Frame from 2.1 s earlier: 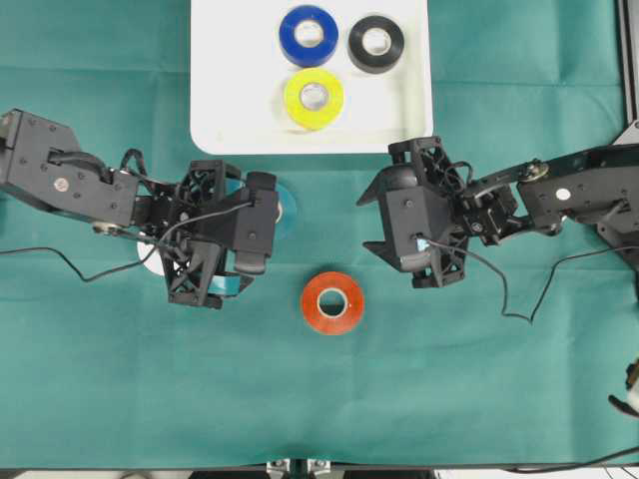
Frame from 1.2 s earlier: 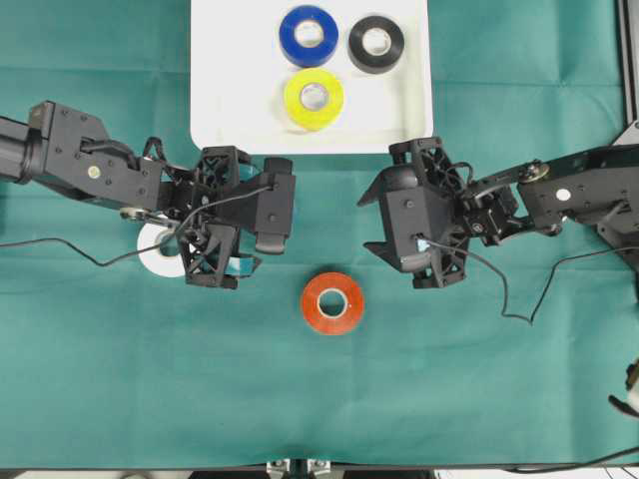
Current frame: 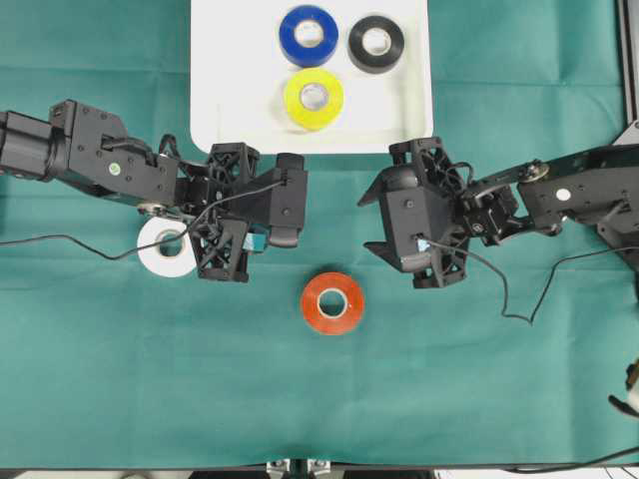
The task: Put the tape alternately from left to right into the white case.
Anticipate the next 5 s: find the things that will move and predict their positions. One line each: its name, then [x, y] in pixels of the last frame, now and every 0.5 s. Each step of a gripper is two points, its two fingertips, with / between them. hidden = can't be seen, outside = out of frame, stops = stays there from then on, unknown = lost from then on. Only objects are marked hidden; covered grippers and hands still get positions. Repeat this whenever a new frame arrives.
teal tape roll: hidden hidden [281, 187] [288, 158] hidden hidden hidden hidden [376, 109] stops
robot's left gripper: [272, 227]/[271, 232] [275, 225]/[274, 229] [283, 211]/[282, 216] [313, 141]/[312, 146] [363, 101]/[362, 106] [376, 100]/[376, 104] [381, 98]/[380, 102] [382, 81]/[379, 119] [382, 82]/[379, 119] [360, 93]/[357, 130] [317, 122]/[311, 159]

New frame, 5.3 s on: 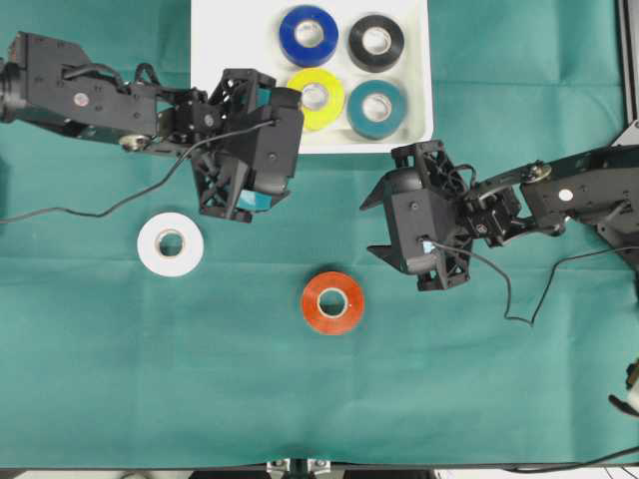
red tape roll: [332, 302] [332, 302] [332, 302] [332, 302] [332, 302] [332, 302] [331, 301] [329, 299] [327, 297] [331, 292] [326, 263]
robot's left gripper: [298, 145]/[291, 182] [267, 179]/[261, 215] [248, 192]/[244, 228] [248, 192]/[243, 228] [247, 192]/[243, 228] [244, 193]/[240, 229] stops
robot's right gripper: [371, 255]/[366, 205] [372, 255]/[366, 205] [371, 256]/[365, 206] [366, 262]/[359, 212] [343, 300]/[334, 250] [330, 303]/[321, 255] [324, 302]/[316, 255] [323, 300]/[316, 260] [318, 289]/[314, 269] [327, 283]/[323, 262] [321, 255]/[319, 234]

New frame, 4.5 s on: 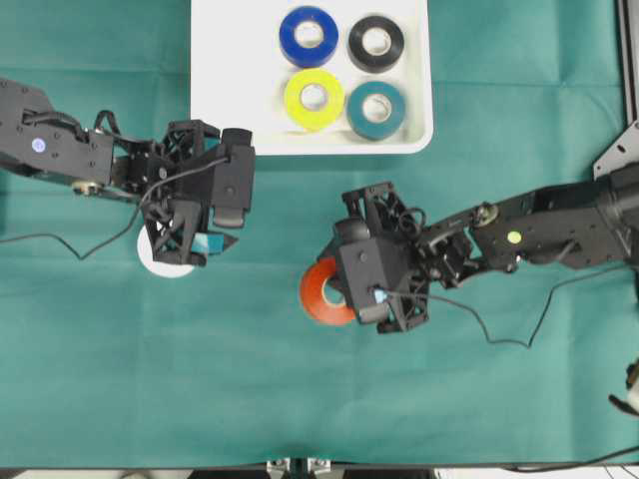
red tape roll: [332, 292] [326, 265] [294, 169] [265, 91] [252, 47] [244, 39] [244, 36] [244, 33] [250, 36] stops
robot's left gripper: [241, 194]/[237, 229] [241, 196]/[236, 232] [241, 200]/[236, 236] [240, 202]/[235, 238] [241, 204]/[235, 240] [241, 207]/[235, 242] [240, 208]/[234, 244] [240, 209]/[234, 245] [240, 211]/[234, 247] [239, 213]/[233, 249] [238, 221]/[230, 256]
robot's right gripper: [326, 283]/[323, 262] [322, 256]/[319, 236] [294, 155]/[296, 134] [264, 84]/[267, 63] [251, 35]/[256, 16] [244, 26]/[250, 6] [244, 26]/[249, 7] [239, 55]/[251, 4] [238, 59]/[250, 8] [248, 95]/[256, 43] [274, 174]/[273, 120]

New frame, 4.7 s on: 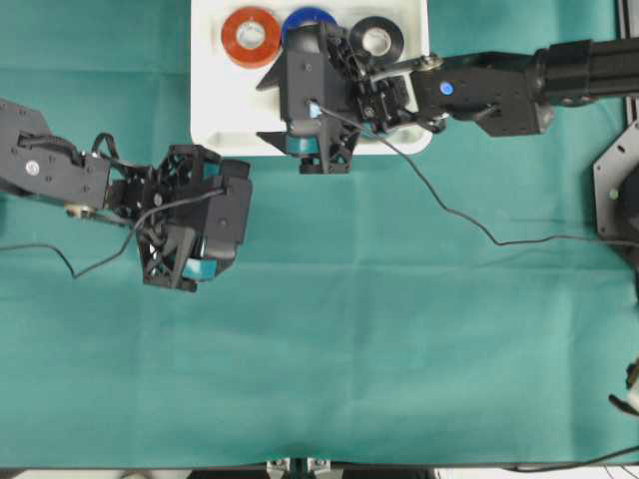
robot's left gripper: [239, 218]/[232, 253] [238, 221]/[231, 257] [238, 221]/[230, 257] [238, 221]/[230, 257] [235, 221]/[228, 257] [190, 215]/[187, 250] [163, 213]/[164, 248] [171, 211]/[173, 244] [175, 209]/[177, 238] [176, 221]/[176, 226] [180, 217]/[180, 222]
robot's right gripper: [258, 133]/[262, 79] [287, 206]/[282, 151] [312, 245]/[305, 192] [329, 251]/[323, 199] stops

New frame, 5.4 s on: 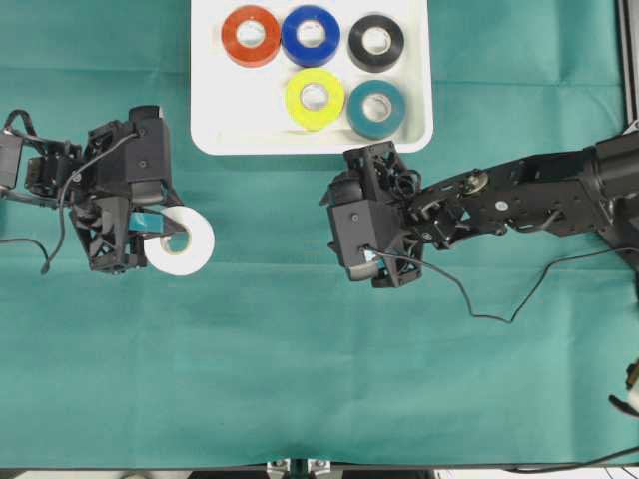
white tape roll: [180, 241] [202, 190] [228, 138] [250, 97] stops
robot's left gripper: [181, 214]/[182, 220] [202, 171]/[202, 176] [231, 103]/[232, 108] [252, 75]/[253, 80] [252, 74]/[253, 80] [251, 57]/[256, 88] [262, 107]/[262, 138] [259, 176]/[256, 208] [254, 191]/[251, 222] [247, 188]/[243, 220] [221, 184]/[217, 216]
robot's right gripper: [332, 252]/[325, 200] [332, 252]/[325, 200] [331, 252]/[325, 200] [332, 252]/[326, 200] [332, 252]/[325, 200] [332, 252]/[326, 200] [331, 252]/[325, 200] [331, 252]/[325, 200] [332, 252]/[326, 200] [341, 248]/[335, 194] [355, 243]/[349, 188]

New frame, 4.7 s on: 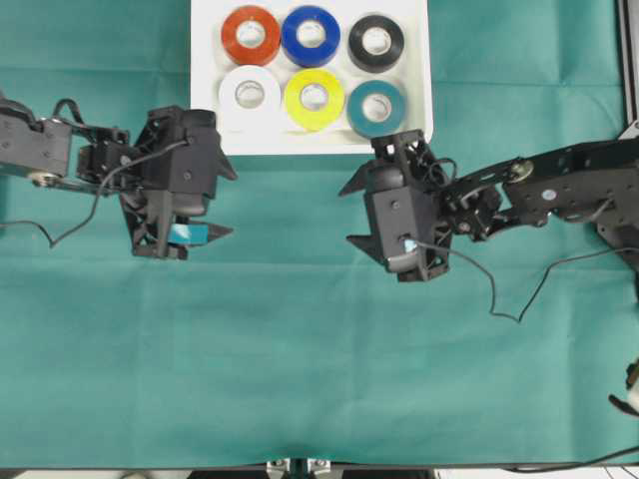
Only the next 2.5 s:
robot's left gripper: [236, 187]/[232, 219] [212, 181]/[208, 215] [194, 175]/[190, 209] [173, 171]/[169, 206] [138, 167]/[134, 202] [117, 163]/[113, 199]
robot's right gripper: [350, 245]/[344, 191] [357, 241]/[352, 185] [372, 229]/[371, 172] [402, 213]/[404, 157] [426, 199]/[429, 143] [448, 189]/[453, 135]

